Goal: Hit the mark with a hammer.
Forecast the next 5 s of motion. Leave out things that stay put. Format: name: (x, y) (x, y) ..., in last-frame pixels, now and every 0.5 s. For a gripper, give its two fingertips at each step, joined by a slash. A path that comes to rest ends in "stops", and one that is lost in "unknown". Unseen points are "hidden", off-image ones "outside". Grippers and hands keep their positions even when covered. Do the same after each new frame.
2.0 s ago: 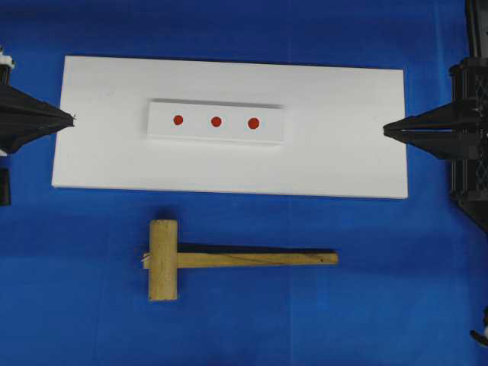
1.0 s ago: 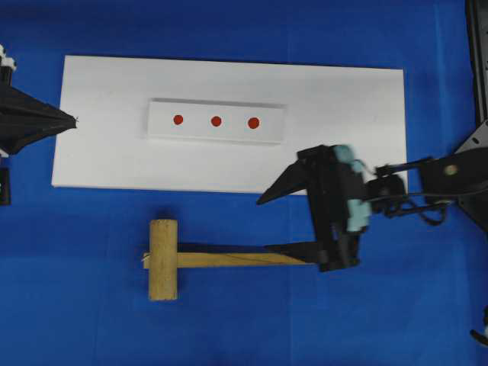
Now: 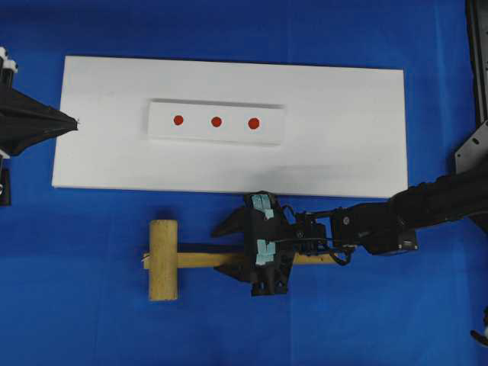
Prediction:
wooden mallet: (240, 260) (239, 253) (243, 247) (245, 214) (243, 155) (240, 119) (239, 111) stops
robot's left gripper: (74, 118)/(73, 123) (74, 118)/(73, 122) (75, 119)/(74, 123) (76, 120)/(75, 125) (76, 121)/(76, 125) (76, 120)/(75, 124) (78, 111)/(74, 135) (85, 84)/(78, 150) (155, 91)/(154, 152) (181, 93)/(182, 137) (181, 102)/(183, 131)
robot's right gripper: (216, 268)/(218, 238) (213, 258)/(213, 250) (214, 257)/(214, 248) (211, 196)/(212, 187) (209, 140)/(210, 130) (210, 121)/(210, 111) (210, 110)/(210, 101) stops

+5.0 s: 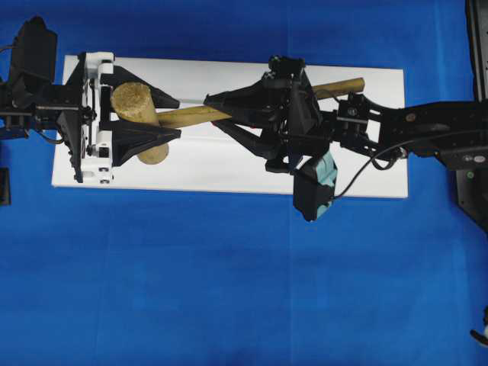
wooden mallet: (239, 113) (235, 113) (235, 112) (235, 116) (235, 120) (235, 125) (236, 130) (242, 131) (247, 117) (250, 92) (251, 106)
robot's left gripper: (181, 102)/(183, 131) (181, 102)/(182, 130) (180, 105)/(181, 136) (180, 108)/(181, 140) (179, 109)/(179, 141) (179, 112)/(179, 144) (179, 97)/(178, 157) (137, 94)/(136, 154) (75, 97)/(73, 157) stops
robot's right gripper: (212, 114)/(211, 104) (215, 136)/(212, 75) (235, 150)/(237, 82) (239, 145)/(246, 78) (239, 137)/(244, 97) (242, 126)/(243, 121) (244, 130)/(244, 125) (252, 135)/(252, 130) (254, 136)/(254, 131) (257, 103)/(258, 98) (257, 119)/(258, 114)

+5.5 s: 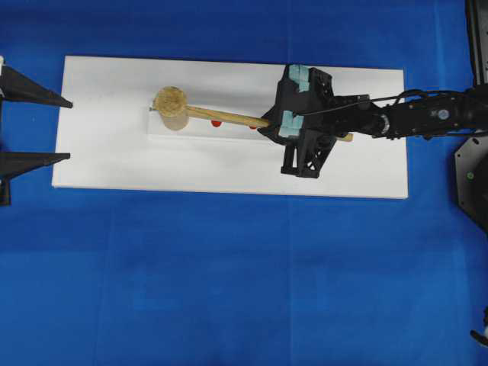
wooden mallet: (252, 119) (283, 102) (290, 119) (306, 120) (322, 121) (338, 123) (340, 111) (336, 108) (292, 127) (248, 139) (243, 138)
robot's left gripper: (73, 100)/(70, 159) (73, 100)/(70, 159) (73, 100)/(71, 159) (73, 100)/(70, 159) (73, 101)/(71, 160) (73, 101)/(71, 160) (73, 101)/(71, 160) (73, 101)/(71, 159) (77, 101)/(75, 159) (78, 102)/(75, 160) (105, 102)/(104, 159)
robot's right gripper: (260, 127)/(261, 123) (291, 113)/(292, 109) (297, 131)/(298, 127) (299, 126)/(300, 122) (339, 112)/(340, 108) (344, 137)/(345, 133) (340, 135)/(341, 131) (345, 120)/(346, 116) (300, 139)/(300, 134) (249, 144)/(250, 139) (249, 144)/(250, 139)

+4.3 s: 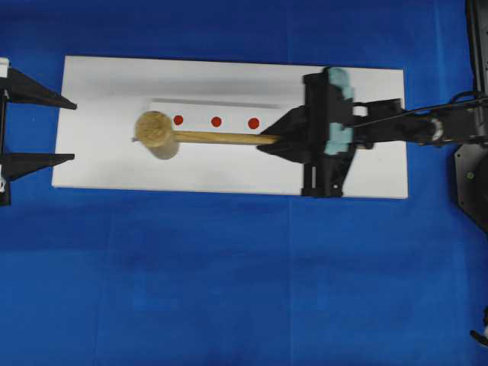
wooden mallet: (250, 139) (245, 138) (241, 138) (241, 138) (241, 137) (240, 138) (240, 137) (239, 136) (236, 138) (233, 137) (235, 148)
robot's left gripper: (78, 102)/(75, 160) (86, 100)/(84, 158) (149, 107)/(148, 164) (182, 108)/(183, 165) (183, 122)/(183, 152) (182, 122)/(183, 152) (181, 124)/(182, 152) (178, 134)/(186, 142) (178, 145)/(186, 147) (176, 141)/(181, 143) (176, 146)/(181, 150)
robot's right gripper: (259, 145)/(259, 140) (249, 144)/(250, 139) (249, 144)/(250, 139) (249, 144)/(250, 139) (249, 144)/(250, 139) (246, 160)/(252, 115) (246, 163)/(254, 107) (246, 161)/(252, 103) (246, 161)/(251, 102) (243, 164)/(248, 110) (244, 144)/(244, 136)

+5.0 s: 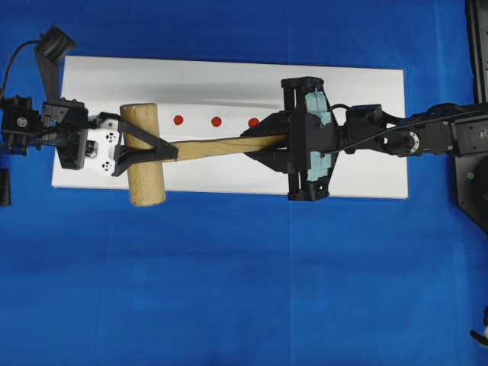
wooden mallet: (235, 148) (236, 147) (242, 147) (257, 146) (260, 136) (256, 154) (250, 207) (244, 241) (241, 253) stops
robot's left gripper: (176, 146)/(181, 150) (174, 145)/(183, 150) (160, 144)/(175, 153) (132, 149)/(146, 161) (131, 129)/(139, 162) (135, 119)/(135, 167) (128, 115)/(129, 162) (118, 112)/(117, 160) (117, 111)/(117, 159) (116, 105)/(118, 152) (116, 105)/(118, 152)
robot's right gripper: (244, 144)/(244, 136) (245, 148)/(245, 140) (249, 149)/(249, 142) (270, 150)/(270, 142) (270, 139)/(271, 132) (270, 154)/(271, 147) (265, 219)/(266, 211) (255, 244)/(256, 237) (250, 257)/(250, 250) (250, 259)/(251, 252) (248, 272)/(251, 244)

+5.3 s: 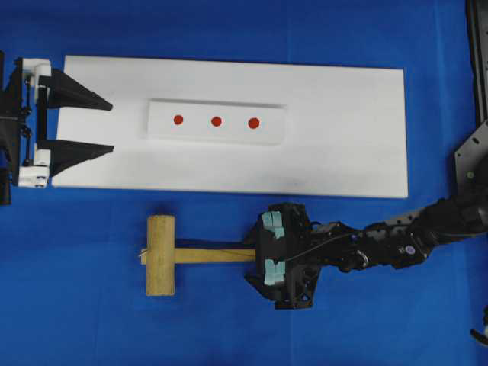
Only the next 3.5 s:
robot's left gripper: (114, 105)/(116, 151) (103, 100)/(104, 148) (97, 101)/(98, 149) (95, 100)/(96, 149) (76, 97)/(75, 148) (64, 108)/(61, 159) (60, 112)/(57, 162) (60, 112)/(57, 163)
robot's right gripper: (247, 281)/(252, 237) (256, 271)/(257, 221) (261, 203)/(268, 153) (282, 156)/(290, 106) (359, 150)/(364, 96) (389, 158)/(394, 115) (395, 155)/(399, 117) (395, 154)/(399, 116)

